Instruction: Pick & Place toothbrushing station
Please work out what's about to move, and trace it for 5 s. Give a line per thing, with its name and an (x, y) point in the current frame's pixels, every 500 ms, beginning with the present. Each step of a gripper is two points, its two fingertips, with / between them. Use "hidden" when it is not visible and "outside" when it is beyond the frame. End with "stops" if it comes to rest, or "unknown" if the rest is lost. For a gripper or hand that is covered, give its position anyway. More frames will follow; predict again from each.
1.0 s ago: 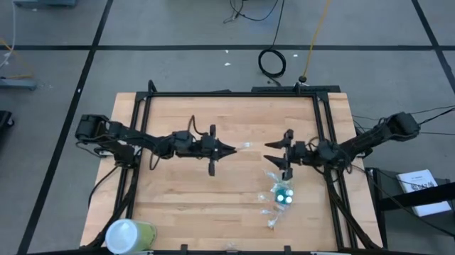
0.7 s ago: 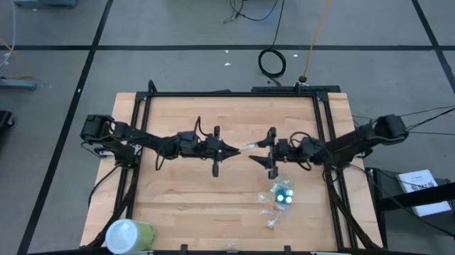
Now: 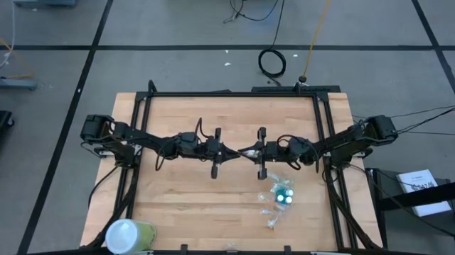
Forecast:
small white item in clear wrapper: (250, 153) (273, 174) (290, 193) (285, 202) (280, 204) (278, 207) (280, 209) stops
robot's left gripper: (240, 154)/(240, 155) (237, 146)/(237, 155) (233, 143)/(235, 156) (233, 143)/(235, 156) (233, 143)/(235, 156) (232, 144)/(235, 157) (233, 142)/(235, 156) (221, 138)/(224, 151) (188, 133)/(188, 147) (180, 139)/(178, 152) (180, 140)/(179, 154)
robot's right gripper: (238, 152)/(238, 152) (247, 152)/(247, 152) (284, 205)/(284, 205) (278, 206)/(278, 206) (272, 211)/(272, 210) (273, 213)/(270, 208) (293, 214)/(284, 205) (335, 202)/(322, 194) (312, 170)/(307, 159) (311, 168)/(307, 157) (302, 169)/(299, 159)

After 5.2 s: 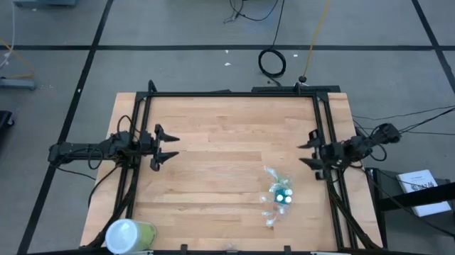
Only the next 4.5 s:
robot's right gripper: (297, 163)/(296, 152) (287, 163)/(285, 154) stops

